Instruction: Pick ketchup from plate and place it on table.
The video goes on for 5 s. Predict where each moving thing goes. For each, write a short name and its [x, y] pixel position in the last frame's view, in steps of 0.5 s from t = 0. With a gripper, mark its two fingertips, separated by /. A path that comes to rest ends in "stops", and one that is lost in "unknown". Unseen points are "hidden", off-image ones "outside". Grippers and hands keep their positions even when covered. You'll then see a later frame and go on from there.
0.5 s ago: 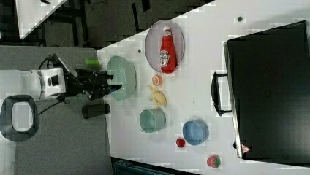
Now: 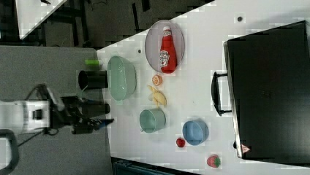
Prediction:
red ketchup bottle: [168, 52] [168, 52] [168, 52] [168, 52] [168, 52] [167, 51] [165, 50] [165, 50] [155, 51] [139, 51] [140, 60]
black robot gripper: [113, 120]/[106, 107] [133, 105]/[126, 97] [152, 90]/[146, 86] [163, 77]/[157, 75] [169, 66]/[162, 65] [172, 60]/[165, 60] [174, 57]/[167, 57] [174, 56]/[168, 57] [164, 58]/[158, 58] [148, 61]/[142, 61] [149, 72]/[142, 71]

